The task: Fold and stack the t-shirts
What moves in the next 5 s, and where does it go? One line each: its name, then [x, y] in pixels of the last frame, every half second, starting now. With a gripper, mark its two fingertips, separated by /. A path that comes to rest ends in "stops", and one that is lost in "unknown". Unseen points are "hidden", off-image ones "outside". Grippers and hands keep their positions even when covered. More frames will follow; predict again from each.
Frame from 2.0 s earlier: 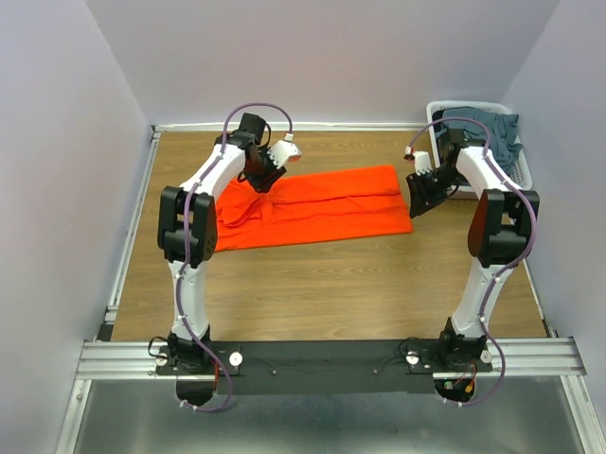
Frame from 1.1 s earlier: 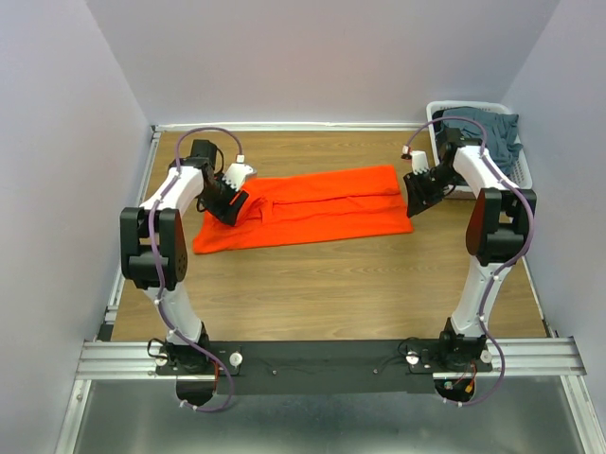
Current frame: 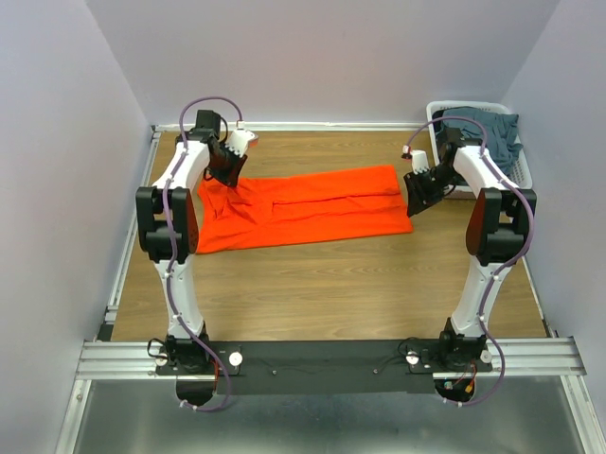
orange t-shirt: [305, 210] [305, 210] [305, 210] [308, 218] [310, 227] [312, 225] [313, 221] [314, 223] [316, 224] [313, 221] [309, 217]
robot's left gripper: [231, 182]/[235, 185] [223, 191]/[226, 193] [239, 195]/[241, 196] [243, 184]/[245, 185] [242, 161]/[245, 162] [232, 228]/[232, 228] [239, 186]/[239, 186] [245, 149]/[247, 149] [272, 199]/[272, 199] [279, 179]/[281, 180] [250, 159]/[268, 185]
robot's right gripper: [408, 215]/[414, 213] [398, 202]/[403, 200] [381, 184]/[385, 182] [375, 193]/[379, 191] [385, 241]/[389, 238] [385, 224]/[389, 221] [386, 245]/[388, 243] [359, 253]/[362, 250] [362, 257]/[364, 255] [346, 268]/[349, 265] [354, 237]/[360, 226]

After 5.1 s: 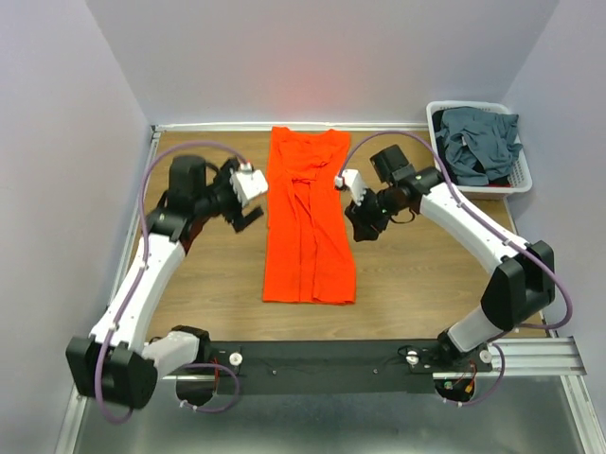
orange t-shirt: [308, 216] [308, 216] [308, 216] [308, 216] [312, 220] [312, 210] [312, 203] [312, 198] stops
robot's left gripper: [248, 179]/[263, 210] [273, 271]/[270, 293] [280, 289]/[273, 309] [278, 300]/[278, 300] [277, 293]/[277, 293] [280, 269]/[280, 269] [277, 227]/[277, 227] [279, 202]/[279, 202] [279, 195]/[279, 200] [271, 169]/[275, 182] [287, 201]/[292, 206]
robot's right gripper: [355, 240]/[360, 227] [345, 294]/[346, 281] [338, 303]/[339, 290] [331, 301]/[332, 297] [342, 307]/[342, 307] [343, 271]/[343, 271] [342, 234]/[342, 234] [342, 208]/[342, 208] [340, 205]/[341, 199] [345, 188]/[351, 177] [326, 210]/[330, 208]

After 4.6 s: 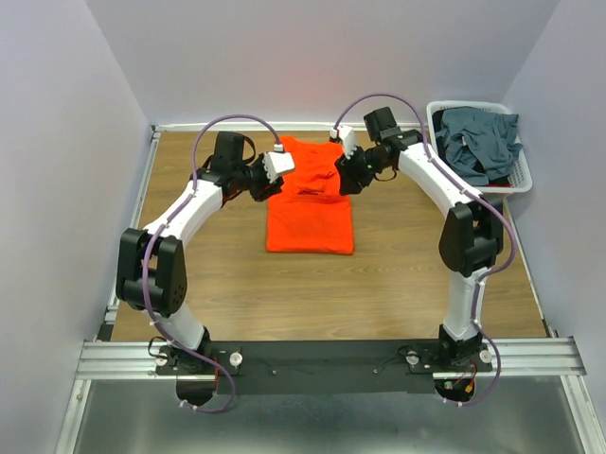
orange t-shirt: [312, 196] [312, 196] [314, 193] [314, 192] [314, 194] [312, 196] [312, 196] [312, 196] [312, 196] [313, 186] [315, 211]
robot's left gripper: [277, 178]/[282, 191] [285, 202]/[290, 206] [283, 202]/[287, 204] [300, 237]/[303, 240] [290, 246]/[292, 247] [272, 221]/[275, 230] [272, 252]/[270, 263] [275, 247]/[274, 255] [274, 250]/[274, 250] [277, 219]/[277, 219] [272, 237]/[272, 237]
robot's right gripper: [340, 194]/[346, 186] [329, 212]/[334, 211] [337, 202]/[342, 202] [334, 227]/[338, 227] [340, 244]/[343, 245] [349, 232]/[353, 226] [345, 250]/[348, 241] [348, 254]/[351, 245] [351, 247]/[351, 247] [352, 222]/[352, 222] [368, 236]/[368, 236]

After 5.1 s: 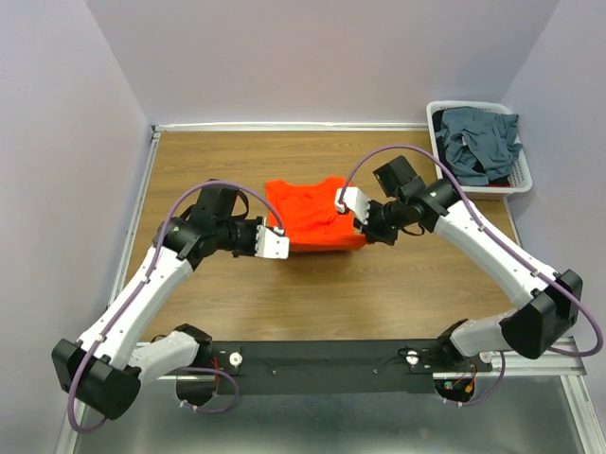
orange t-shirt: [315, 216] [314, 222] [313, 228] [309, 250] [307, 269] stops
robot's left gripper: [270, 240]/[270, 240] [266, 218]/[266, 218] [272, 210]/[272, 210] [273, 233]/[273, 233] [267, 231]/[269, 245] [292, 235]/[293, 252] [293, 243]/[293, 243] [291, 231]/[291, 231] [288, 223]/[289, 230] [270, 213]/[272, 226] [271, 225]/[273, 236]
robot's right gripper: [368, 239]/[368, 239] [363, 213]/[363, 213] [353, 205]/[353, 205] [356, 236]/[356, 236] [350, 239]/[353, 234] [321, 219]/[323, 218] [317, 242]/[318, 242] [318, 246]/[319, 246] [322, 240]/[325, 238] [336, 216]/[343, 210] [345, 232]/[350, 227]

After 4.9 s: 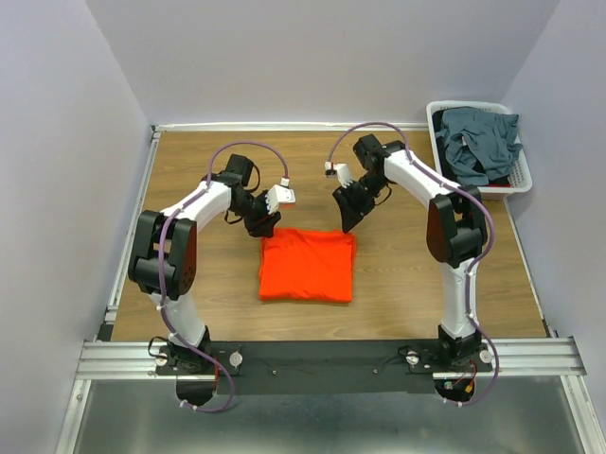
orange t-shirt: [307, 265] [307, 265] [306, 263] [307, 256] [304, 249] [303, 236] [302, 234] [302, 234] [305, 219] stops
robot's left gripper: [271, 224]/[273, 236] [271, 229]/[273, 237] [269, 233]/[269, 233] [270, 227]/[270, 227] [265, 216]/[265, 216] [264, 209]/[264, 209] [264, 181]/[276, 199] [281, 219]/[290, 221] [279, 193]/[288, 195] [296, 236]/[304, 234] [290, 243]/[298, 243]
robot's right gripper: [344, 231]/[350, 226] [345, 235]/[350, 231] [352, 231]/[352, 231] [353, 230]/[353, 230] [351, 226]/[351, 226] [348, 210]/[348, 210] [340, 187]/[357, 181] [321, 207]/[333, 212] [332, 180]/[344, 187] [307, 221]/[318, 234] [324, 217]/[333, 232]

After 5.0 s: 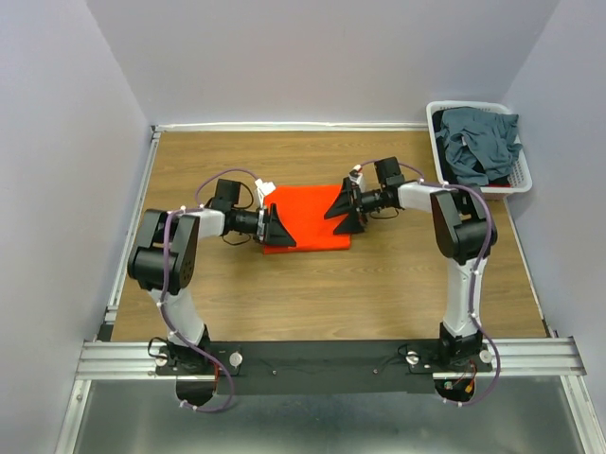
orange t-shirt: [307, 219] [306, 218] [306, 218] [305, 217] [302, 216] [302, 216] [291, 208] [264, 190] [231, 177] [218, 173] [199, 163]
robot's left gripper: [290, 243]/[298, 243] [287, 249]/[294, 248] [288, 231]/[295, 231] [284, 216]/[292, 210] [273, 154]/[299, 160] [291, 205]/[317, 214] [289, 215]/[314, 224] [257, 194]/[282, 198] [212, 183]/[238, 184] [205, 178]/[230, 181] [187, 166]/[212, 172]
robot's right gripper: [324, 217]/[333, 232] [318, 237]/[327, 250] [320, 200]/[327, 210] [313, 204]/[322, 214] [352, 146]/[366, 147] [370, 167]/[390, 166] [370, 167]/[391, 167] stops

